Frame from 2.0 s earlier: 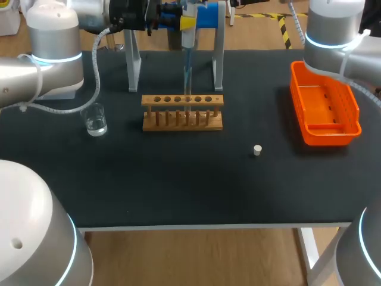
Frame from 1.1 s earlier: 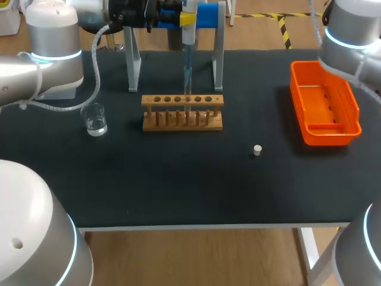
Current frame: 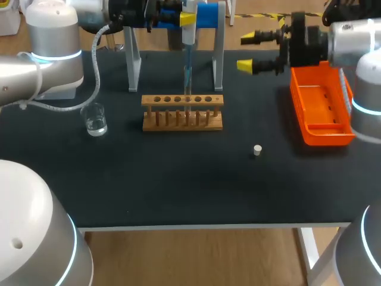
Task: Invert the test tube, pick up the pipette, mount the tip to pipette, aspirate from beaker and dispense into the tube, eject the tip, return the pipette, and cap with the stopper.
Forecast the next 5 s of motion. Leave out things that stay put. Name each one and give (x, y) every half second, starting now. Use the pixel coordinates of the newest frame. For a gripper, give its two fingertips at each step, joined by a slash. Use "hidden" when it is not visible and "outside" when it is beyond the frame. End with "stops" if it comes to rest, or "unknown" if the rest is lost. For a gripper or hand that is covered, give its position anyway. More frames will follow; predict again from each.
robot's right gripper: (235, 64)/(238, 43) (223, 81)/(225, 57) (209, 87)/(209, 63) (194, 85)/(194, 63) (183, 86)/(183, 65) (177, 89)/(178, 68) (176, 96)/(177, 74) (175, 95)/(177, 74) (173, 98)/(176, 76) stops

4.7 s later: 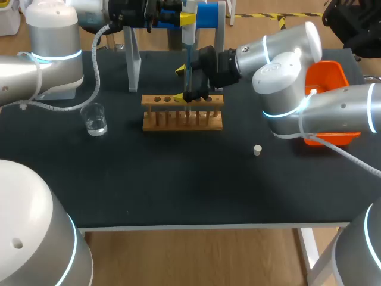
white and blue pipette: (189, 33) (189, 33) (189, 33) (189, 30) (190, 27) (192, 23) (194, 19) (195, 15) (196, 6) (168, 20) (160, 58)
robot's left gripper: (197, 9)/(196, 15) (197, 9)/(196, 15) (197, 9)/(196, 15) (199, 6)/(198, 13) (200, 3)/(199, 9) outside/(200, 5) outside/(203, 1) outside outside outside (168, 37)/(169, 44)

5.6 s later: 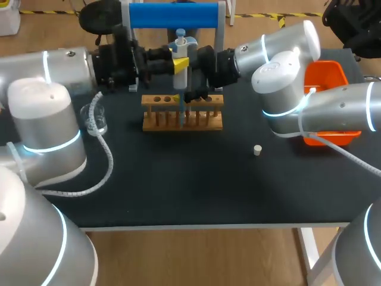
robot's right gripper: (172, 98)/(173, 76) (172, 98)/(173, 76) (173, 97)/(176, 75) (189, 95)/(191, 73) (203, 89)/(205, 67) (215, 85)/(217, 61) (219, 89)/(218, 64) (207, 85)/(205, 63) (194, 85)/(193, 64) (186, 82)/(184, 63) (179, 78)/(178, 61)

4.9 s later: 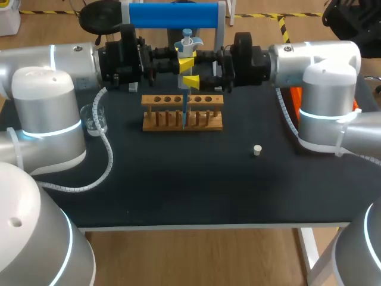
white and blue pipette: (186, 76) (186, 76) (185, 75) (185, 75) (187, 74) (194, 71) (211, 66) (225, 65) (226, 65) (234, 61) (273, 44)
robot's left gripper: (192, 52)/(194, 59) (192, 52)/(194, 59) (192, 52)/(194, 58) (191, 51)/(194, 58) (191, 50)/(195, 60) (189, 44)/(197, 67) stops
robot's right gripper: (180, 79)/(179, 61) (175, 76)/(174, 62) (174, 74)/(173, 64) (174, 73)/(173, 67) (176, 73)/(174, 67) (185, 71)/(183, 65) (205, 65)/(202, 59) (217, 65)/(214, 58) (217, 65)/(215, 58) (224, 62)/(221, 56) (270, 39)/(267, 33)

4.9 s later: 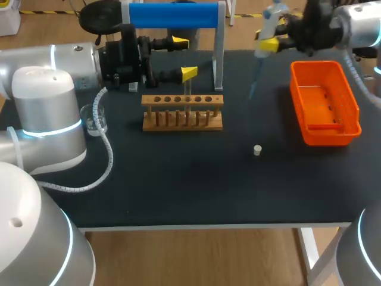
white and blue pipette: (264, 45) (309, 40) (345, 41) (359, 50) (360, 57) (361, 55) stops
robot's left gripper: (189, 44)/(197, 67) (189, 44)/(197, 67) (189, 44)/(197, 67) (189, 44)/(197, 67) (189, 44)/(197, 67) (189, 44)/(197, 67) (189, 44)/(197, 67) (189, 44)/(197, 67) (189, 44)/(197, 67) (197, 40)/(207, 64) (234, 27)/(248, 52)
robot's right gripper: (260, 43)/(256, 37) (309, 36)/(306, 30) (342, 40)/(338, 33) (358, 51)/(354, 44) (356, 56)/(352, 50) (357, 54)/(353, 47) stops

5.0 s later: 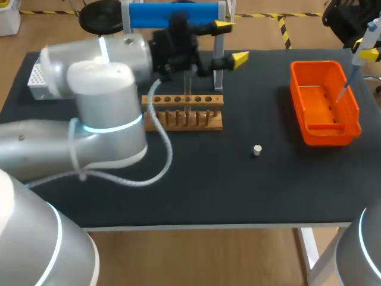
robot's left gripper: (234, 27)/(248, 52) (268, 12)/(281, 37) (282, 9)/(295, 34) (285, 8)/(298, 32) (290, 17)/(293, 23) (307, 15)/(307, 15) (335, 8)/(335, 8) (358, 9)/(358, 9) (373, 13)/(373, 13) (372, 13)/(372, 13) (379, 15)/(379, 15)

